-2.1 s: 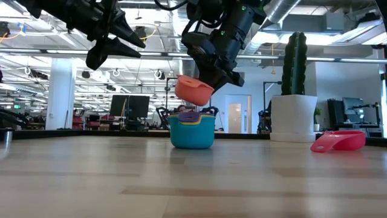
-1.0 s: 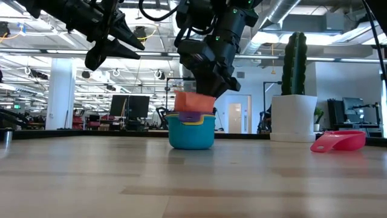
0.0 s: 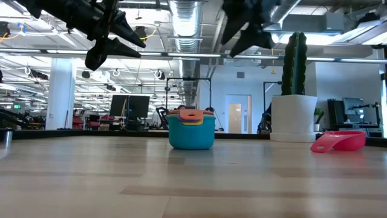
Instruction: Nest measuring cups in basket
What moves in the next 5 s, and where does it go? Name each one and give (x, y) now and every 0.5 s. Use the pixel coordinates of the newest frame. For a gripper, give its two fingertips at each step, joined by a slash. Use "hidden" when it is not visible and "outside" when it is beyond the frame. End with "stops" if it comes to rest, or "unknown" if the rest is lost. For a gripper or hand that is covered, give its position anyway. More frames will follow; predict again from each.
blue measuring cup: hidden hidden hidden hidden hidden hidden hidden hidden (186, 103) (193, 69) (194, 43)
robot's left gripper: (142, 54)/(145, 46) (166, 51)/(170, 43) (191, 65)/(197, 60) (183, 94)/(188, 92) (187, 124)/(190, 123) (189, 127)/(192, 126) (187, 133)/(190, 132) (187, 132)/(187, 132) (182, 101)/(182, 101) (189, 73)/(189, 73) (186, 51)/(186, 50)
robot's right gripper: (221, 43)/(230, 55) (275, 19)/(284, 37) outside/(340, 19) (315, 22)/(326, 37) (294, 39)/(308, 50) (290, 41)/(306, 51) (290, 41)/(306, 51) (288, 40)/(303, 50) (291, 42)/(299, 49) (303, 24)/(307, 30) outside/(340, 2)

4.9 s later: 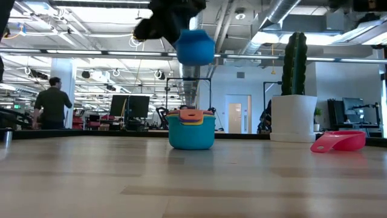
blue measuring cup: (195, 48) (193, 26) (226, 54) (200, 81) (193, 101) (189, 105) (186, 117) stops
robot's left gripper: (188, 56)/(188, 56) (182, 37)/(182, 37) (207, 61)/(207, 61) (190, 82)/(190, 82) (189, 97)/(189, 97) (183, 103)/(183, 103) (180, 104)/(187, 102) (161, 89)/(167, 88) (136, 74)/(141, 73) (111, 101)/(114, 101) (133, 120)/(133, 119)
robot's right gripper: (333, 1)/(335, 8) outside outside outside outside outside/(320, 6) (315, 1)/(318, 8) (317, 6)/(319, 13) (331, 20)/(331, 29) (328, 56)/(331, 65) (274, 118)/(280, 123)

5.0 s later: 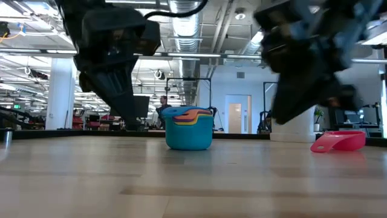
robot's left gripper: (133, 120)/(133, 119) (156, 123)/(156, 122) (167, 118)/(167, 117) (158, 103)/(159, 102) (156, 69)/(156, 68) (148, 66)/(148, 64) (124, 40)/(124, 38) (122, 37)/(122, 35) (123, 36)/(123, 34) (124, 39)/(124, 37) (124, 40)/(124, 37)
robot's right gripper: (274, 118)/(280, 123) (207, 121)/(213, 126) (200, 121)/(201, 122) (219, 108)/(222, 110) (314, 103)/(321, 109) (383, 67)/outside outside (376, 85)/(379, 89) (336, 55)/(338, 57) (337, 102)/(339, 103) (353, 119)/(368, 121)

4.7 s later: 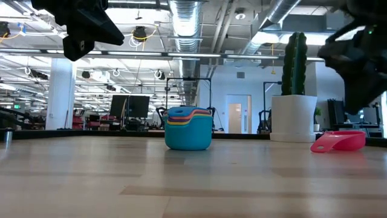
pink measuring cup: (340, 141) (344, 142) (348, 142) (297, 116) (226, 90) (197, 90) (192, 101) (186, 111) stops
robot's left gripper: (124, 39)/(124, 37) (124, 40)/(125, 38) (124, 41)/(124, 39) (121, 47)/(122, 45) (120, 50)/(120, 48) (120, 50)/(120, 48) (119, 51)/(119, 50) (118, 52)/(119, 50) (121, 52)/(122, 50) (125, 49)/(126, 48) (125, 50)/(125, 48)
robot's right gripper: (345, 111)/(350, 113) (348, 126)/(367, 126) (357, 140)/(364, 139) (303, 113)/(304, 113) (230, 85)/(231, 86) (202, 93)/(203, 94) (196, 96)/(202, 100) (197, 92)/(207, 98) (274, 96)/(281, 102) outside outside

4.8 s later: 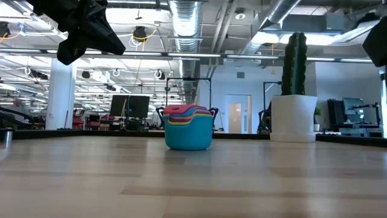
green measuring cup: hidden hidden hidden hidden hidden (205, 57) (189, 61) (189, 72) (189, 83) (189, 94) (185, 102)
robot's left gripper: (125, 49)/(126, 48) (124, 52)/(125, 50) (123, 53)/(124, 51) (124, 53)/(125, 51) (131, 57)/(131, 55) (133, 62)/(134, 61) stops
robot's right gripper: outside outside outside (339, 101)/(339, 101) (249, 85)/(249, 85) (220, 62)/(220, 62) (204, 61)/(204, 61) (200, 80)/(200, 80) (201, 88)/(202, 89) (200, 90)/(202, 93) (200, 90)/(204, 93)

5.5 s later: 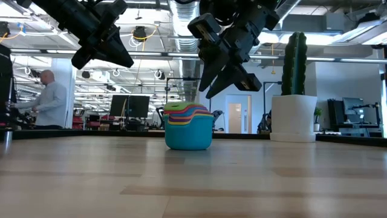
robot's left gripper: (133, 63)/(134, 62) (134, 63)/(135, 62) (139, 47)/(140, 46) (165, 52)/(166, 50) (196, 64)/(205, 53) (212, 64)/(225, 50) (205, 78)/(218, 67) (197, 91)/(210, 82) (176, 112)/(189, 105) (161, 124)/(184, 112) (174, 135)/(198, 122)
robot's right gripper: (201, 89)/(207, 96) (199, 62)/(212, 78) (250, 35)/(259, 52) (310, 29)/(315, 49) (352, 34)/(355, 56) outside (381, 9)/(382, 37) (347, 21)/(357, 46) (335, 22)/(349, 50) (332, 29)/(346, 56) (346, 27)/(360, 56)

